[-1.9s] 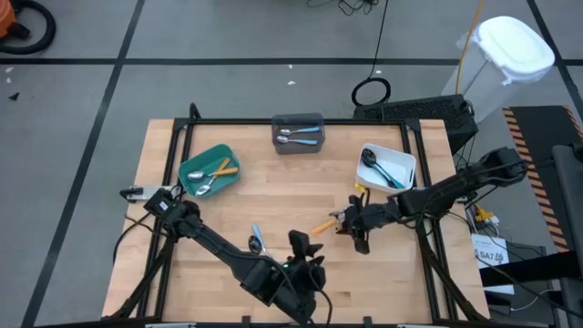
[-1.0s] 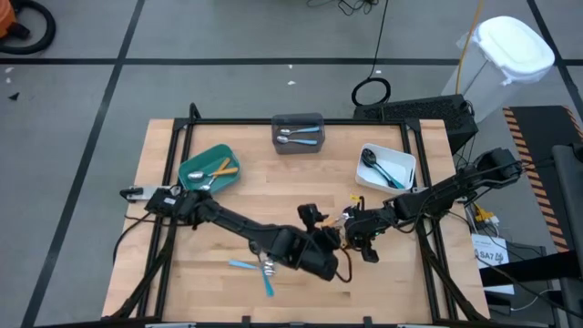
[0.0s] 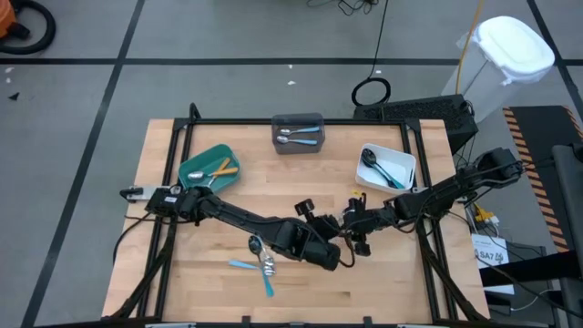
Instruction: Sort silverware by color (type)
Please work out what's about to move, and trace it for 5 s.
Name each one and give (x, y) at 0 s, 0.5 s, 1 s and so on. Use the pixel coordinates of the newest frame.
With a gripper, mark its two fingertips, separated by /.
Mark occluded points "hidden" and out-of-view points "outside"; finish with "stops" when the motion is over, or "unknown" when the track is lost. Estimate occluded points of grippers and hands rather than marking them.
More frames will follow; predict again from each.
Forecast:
spoon with orange handle: (337, 221) (336, 218) (335, 214) (334, 210) (334, 210) (330, 214) (326, 217) (328, 221) stops
robot's left gripper: (330, 221)/(331, 221) (307, 218)/(307, 218) (307, 221)/(307, 221) (310, 214)/(311, 214) (311, 215)/(311, 215) (303, 218)/(315, 226) (306, 214)/(315, 224) (318, 219)/(325, 231) (325, 222)/(330, 235) (331, 220)/(336, 236) (322, 221)/(326, 239)
robot's right gripper: (339, 236)/(338, 230) (334, 215)/(337, 202) (342, 206)/(346, 195) (345, 204)/(348, 197) (344, 204)/(346, 201) (344, 206)/(345, 202) (339, 211)/(340, 207) (336, 220)/(336, 215) (339, 220)/(339, 216) stops

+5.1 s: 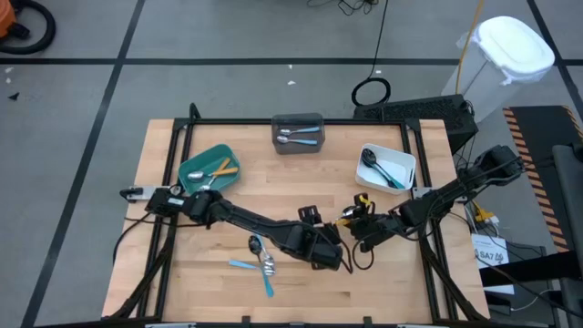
spoon with orange handle: (330, 225) (330, 225) (330, 225) (330, 225) (326, 223) (312, 220) (303, 214) (305, 195) (309, 193) (300, 185) (271, 155)
robot's left gripper: (321, 221)/(326, 238) (325, 216)/(329, 234) (328, 219)/(331, 233) (328, 222)/(329, 229) (329, 222)/(329, 225) (317, 223)/(318, 226) (298, 211)/(298, 214) (298, 191)/(299, 194) (302, 191)/(304, 194) (294, 185)/(296, 188) (266, 156)/(268, 159)

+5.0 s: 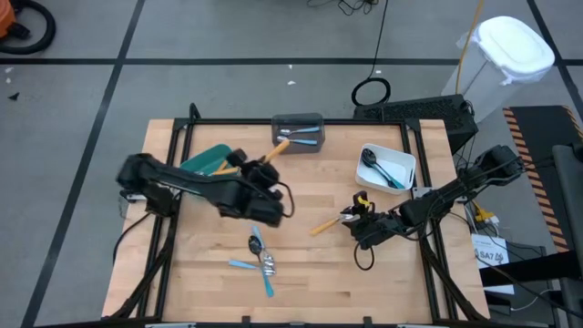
spoon with orange handle: (271, 155) (257, 168) (233, 168) (219, 168) (215, 170) stops
robot's left gripper: (266, 156)/(268, 159) (253, 169)/(256, 172) (226, 169)/(229, 170) (214, 172)/(216, 174) (209, 169)/(212, 171) (212, 170)/(214, 173) (211, 168)/(215, 172) (239, 176)/(245, 179) (267, 196)/(272, 201) (279, 199)/(284, 204) (283, 207)/(287, 212)

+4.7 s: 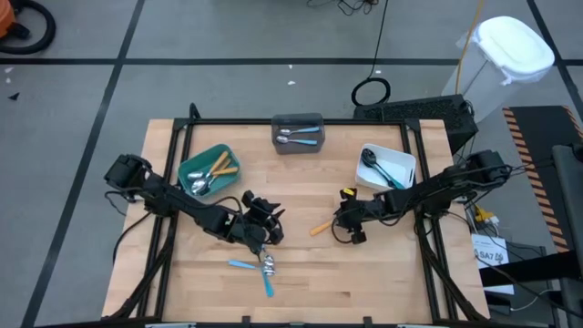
spoon with orange handle: (332, 224) (330, 223) (329, 216) (327, 204) (328, 204) (331, 214) (337, 222) (343, 229) (343, 234) (345, 239) (347, 242)
robot's left gripper: (281, 204)/(285, 209) (283, 206)/(287, 211) (284, 203)/(288, 208) (285, 203)/(289, 208) (300, 206)/(305, 212) (331, 208)/(341, 223) (336, 212)/(349, 226) (338, 226)/(352, 240) (351, 218)/(365, 233) (354, 220)/(357, 223) (344, 226)/(344, 227)
robot's right gripper: (336, 223)/(334, 214) (337, 221)/(336, 218) (334, 219)/(334, 217) (331, 206)/(331, 204) (329, 205)/(329, 203) (330, 214)/(330, 212) (337, 222)/(337, 220) (345, 230)/(345, 227) (345, 234)/(345, 232) stops

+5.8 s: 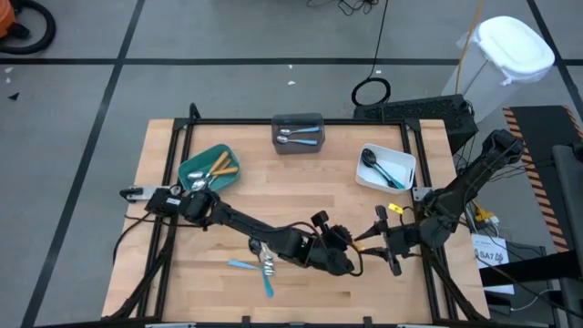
spoon with orange handle: (352, 244) (354, 242) (356, 227) (358, 213) (359, 207) (359, 208) (359, 206) (359, 205) (353, 210) (355, 225) (353, 233)
robot's left gripper: (350, 232)/(350, 233) (351, 233)/(351, 233) (347, 221)/(352, 229) (335, 210)/(347, 221) (346, 204)/(358, 216) (349, 195)/(361, 206) (356, 195)/(360, 200) (357, 194)/(361, 199) (358, 203)/(359, 203) (356, 225)/(357, 226) (348, 235)/(348, 236)
robot's right gripper: (358, 252)/(355, 241) (352, 247)/(351, 242) (353, 229)/(353, 227) (356, 207)/(357, 205) (356, 207)/(357, 205) (356, 209)/(356, 206) (357, 206)/(357, 204) (357, 205)/(358, 203) (356, 207)/(357, 204) (354, 224)/(356, 215) (359, 233)/(359, 226)

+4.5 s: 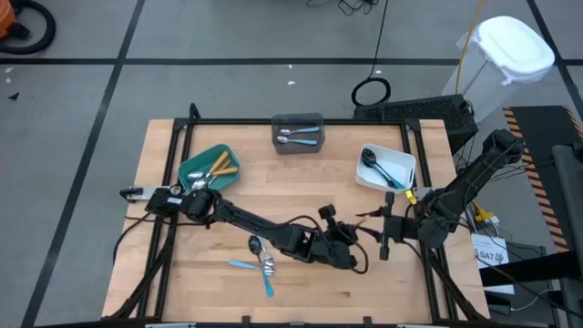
spoon with orange handle: (355, 225) (353, 233) (353, 227) (349, 207) (349, 206) (349, 206) (349, 206) (349, 205) (349, 204) (343, 207) (325, 202)
robot's left gripper: (356, 225)/(357, 226) (348, 235)/(348, 236) (347, 229)/(348, 232) (339, 210)/(348, 221) (336, 205)/(346, 213) (343, 196)/(351, 205) (345, 196)/(350, 201) (348, 194)/(353, 198) (351, 198)/(351, 198) (348, 205)/(349, 206) (320, 200)/(320, 200)
robot's right gripper: (354, 224)/(356, 215) (359, 233)/(359, 226) (361, 225)/(361, 223) (363, 204)/(363, 202) (362, 205)/(362, 203) (362, 205)/(362, 203) (362, 203)/(363, 201) (362, 203)/(363, 201) (362, 203)/(364, 198) (361, 208)/(364, 200) (361, 210)/(363, 203)

